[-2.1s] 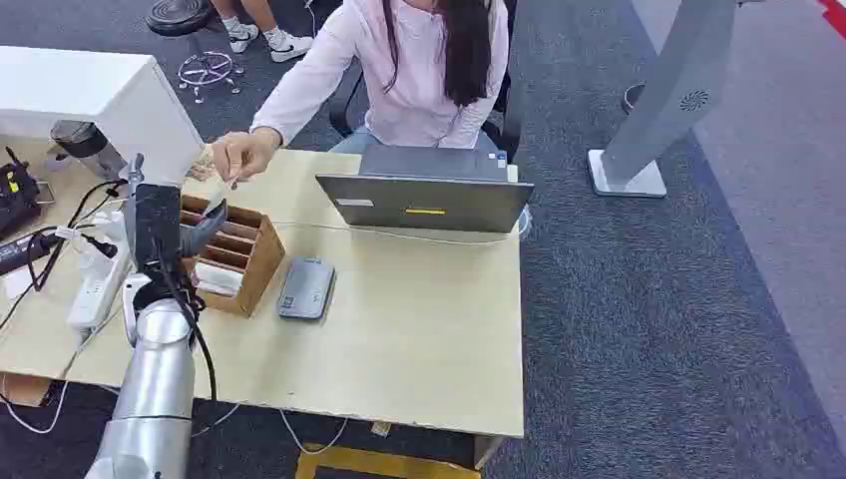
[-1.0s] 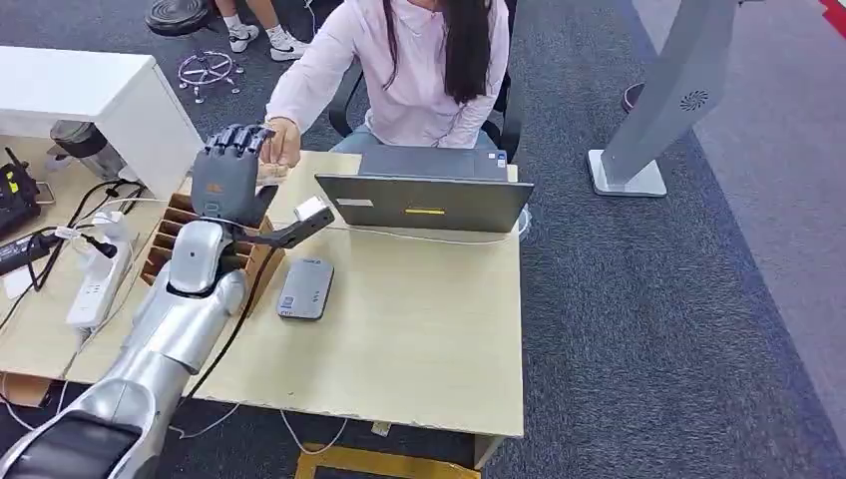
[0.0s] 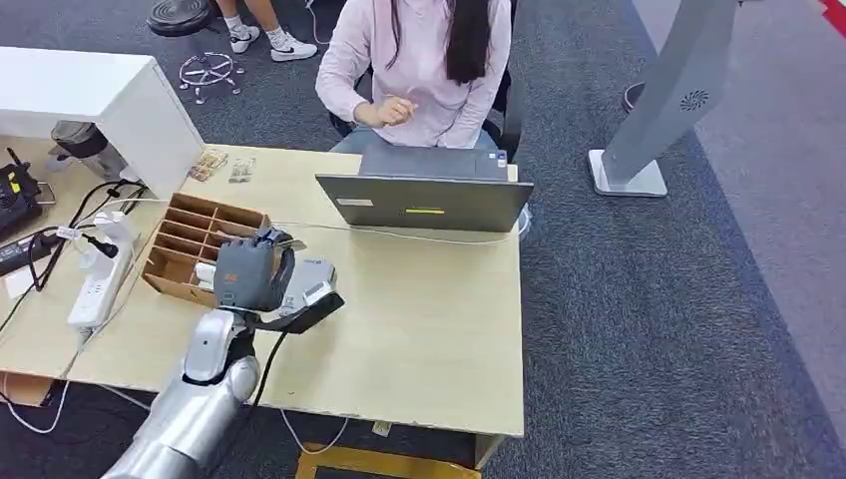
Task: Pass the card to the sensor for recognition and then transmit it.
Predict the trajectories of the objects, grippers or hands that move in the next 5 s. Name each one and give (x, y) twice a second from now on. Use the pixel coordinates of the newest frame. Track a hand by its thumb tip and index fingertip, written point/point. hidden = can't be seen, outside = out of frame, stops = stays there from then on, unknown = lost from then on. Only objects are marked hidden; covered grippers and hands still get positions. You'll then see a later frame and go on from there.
tan printed card: (291, 245) (297, 269) (307, 275) (296, 237) (259, 115) (247, 92) (264, 116) (311, 165) (314, 179) stops
robot hand: (290, 250)/(287, 238) (296, 275)/(295, 261) (304, 284)/(305, 270) (293, 242)/(290, 228) (254, 120)/(247, 102) (246, 102)/(238, 76) (260, 133)/(240, 80) (285, 200)/(247, 115) (265, 321)/(247, 241) (253, 357)/(243, 278) (237, 360)/(226, 283)
human hand on the left: (403, 114)/(416, 107) (436, 138)/(438, 148) (432, 142)/(431, 151) (432, 142)/(431, 151) (365, 108)/(369, 125) (256, 72)/(259, 98) (270, 106)/(269, 126) (327, 145)/(320, 159) (387, 142)/(382, 152) (401, 140)/(397, 151) (398, 140)/(394, 151)

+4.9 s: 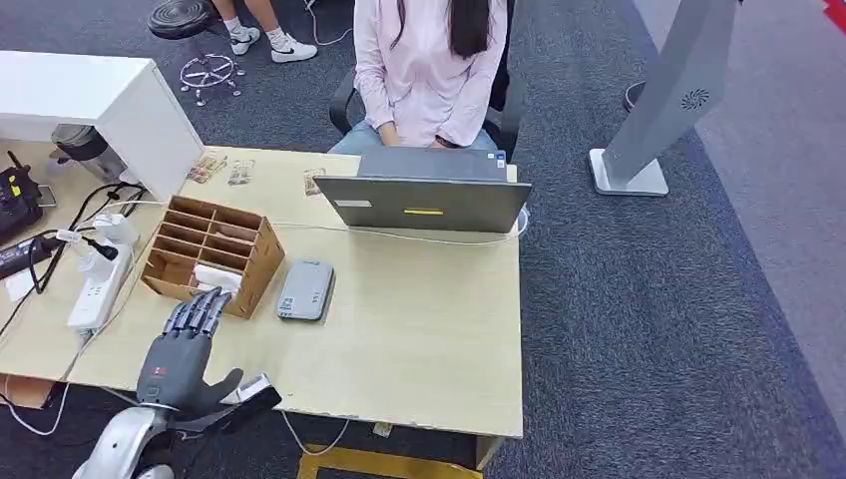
robot hand: (239, 372)/(229, 294) (229, 315)/(213, 239) (233, 302)/(218, 226) (230, 309)/(216, 236) (228, 317)/(213, 245) (226, 323)/(211, 253) (226, 322)/(211, 251) (225, 314)/(209, 241) (223, 307)/(208, 234) (217, 291)/(214, 263) (218, 287)/(220, 271)

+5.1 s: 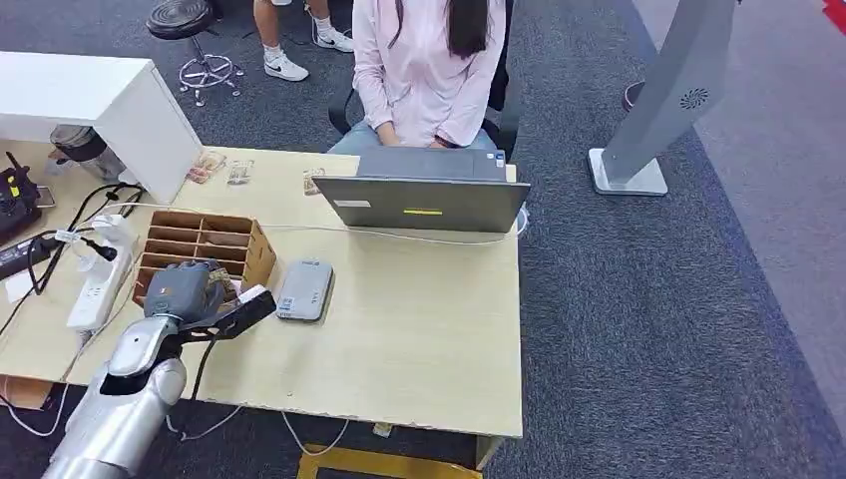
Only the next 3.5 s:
brown patterned card: (219, 282) (220, 261) (224, 191) (220, 132) (237, 144) (286, 165) (326, 172) (328, 179)
robot hand: (218, 287)/(221, 271) (219, 266)/(215, 247) (225, 196)/(219, 175) (218, 135)/(212, 112) (232, 149)/(223, 114) (237, 209)/(200, 130) (226, 270)/(164, 189) outside
human hand on the left: (398, 140)/(394, 151) (389, 141)/(387, 150) (354, 135)/(353, 146) (292, 129)/(283, 145) (243, 136)/(244, 158) (283, 158)/(284, 166) (339, 161)/(331, 167) (377, 144)/(371, 152)

